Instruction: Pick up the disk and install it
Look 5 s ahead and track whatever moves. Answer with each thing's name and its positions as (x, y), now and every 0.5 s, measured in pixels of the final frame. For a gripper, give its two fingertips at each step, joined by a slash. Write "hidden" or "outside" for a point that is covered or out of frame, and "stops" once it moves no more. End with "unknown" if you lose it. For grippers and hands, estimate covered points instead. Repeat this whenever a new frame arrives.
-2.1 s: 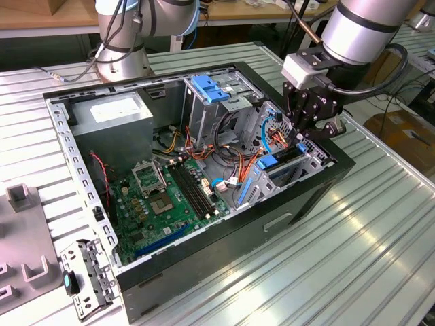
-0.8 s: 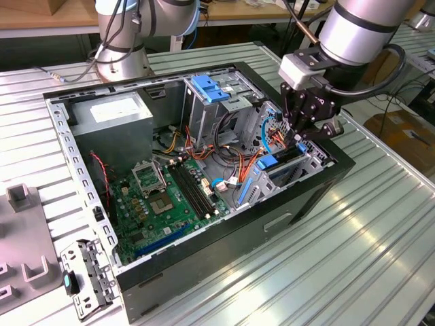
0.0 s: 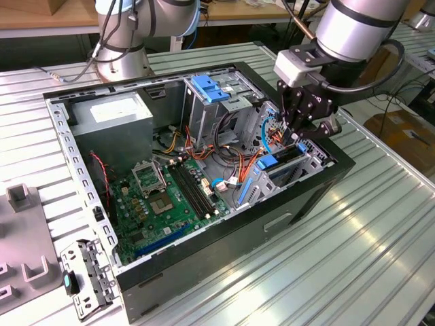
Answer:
gripper: (288, 141)/(288, 142) (292, 135)/(292, 135) (296, 126)/(296, 126) (292, 122)/(292, 122) (283, 112)/(284, 113) (278, 108)/(278, 108) (280, 110)/(281, 110) (279, 110)/(281, 112) (277, 111)/(282, 115) (277, 114)/(282, 118) (278, 119)/(283, 122)

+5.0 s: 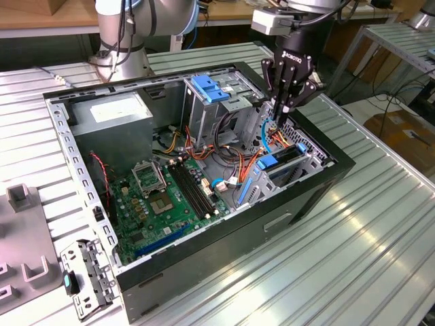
gripper: (278, 119)/(283, 122) (281, 123)/(284, 125) (281, 125)/(286, 129) (282, 129)/(284, 130) (281, 132)/(284, 133) stops

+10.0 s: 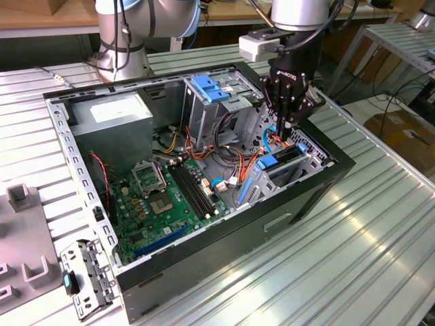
gripper: (283, 133)/(286, 135) (283, 135)/(285, 137) (283, 137)/(285, 139) (284, 139)/(286, 141) (285, 142)/(287, 144) (285, 143)/(287, 145) stops

